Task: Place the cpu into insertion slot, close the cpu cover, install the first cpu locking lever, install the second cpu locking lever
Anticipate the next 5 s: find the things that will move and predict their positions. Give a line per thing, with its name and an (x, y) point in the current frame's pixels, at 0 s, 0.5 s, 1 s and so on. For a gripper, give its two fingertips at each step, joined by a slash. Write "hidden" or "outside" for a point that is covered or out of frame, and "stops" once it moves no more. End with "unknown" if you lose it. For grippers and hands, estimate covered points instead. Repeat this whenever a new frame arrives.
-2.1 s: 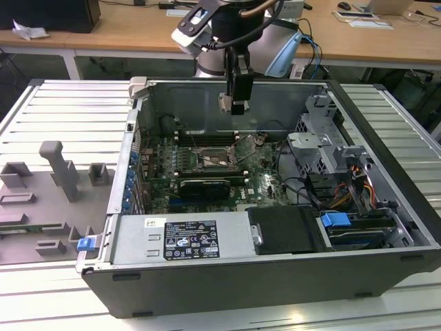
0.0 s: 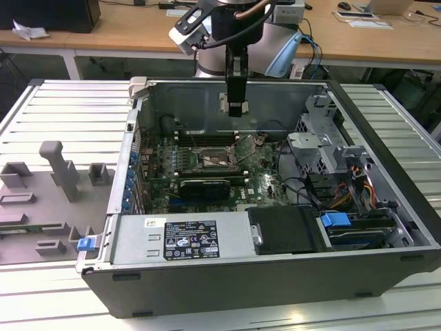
silver CPU chip: (234, 103) (234, 104) (234, 104) (234, 104) (233, 106) (231, 109) (229, 114) (228, 116) (228, 118) (227, 120) (227, 122)
gripper: (235, 117)/(235, 102) (235, 117)/(235, 102) (235, 118)/(235, 103) (235, 118)/(235, 103) (234, 119)/(235, 104) (231, 123)/(232, 108) (230, 126)/(229, 111) (228, 128)/(228, 113) (228, 130)/(228, 114) stops

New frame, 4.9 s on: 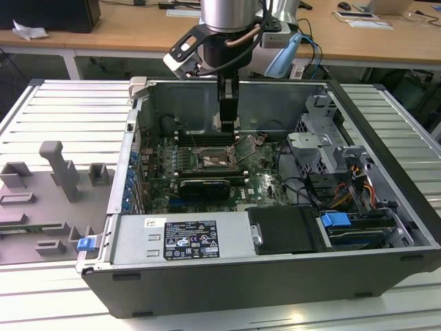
silver CPU chip: (227, 122) (227, 123) (227, 125) (226, 128) (225, 132) (224, 136) (223, 139) (223, 140) stops
gripper: (227, 132)/(227, 117) (227, 133)/(227, 117) (227, 134)/(227, 119) (226, 138)/(225, 123) (225, 144)/(223, 129) (224, 147)/(222, 132) (224, 148)/(222, 133) (224, 149)/(222, 134) stops

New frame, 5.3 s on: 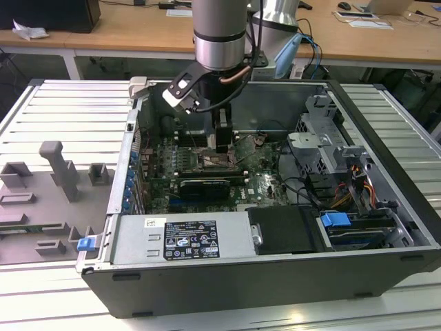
silver CPU chip: (220, 143) (220, 144) (220, 146) (219, 149) (218, 151) (218, 151) (218, 152) stops
gripper: (222, 153)/(220, 137) (222, 154)/(220, 139) (221, 156)/(219, 141) (220, 158)/(218, 143) (219, 160)/(218, 145) (219, 161)/(217, 147) stops

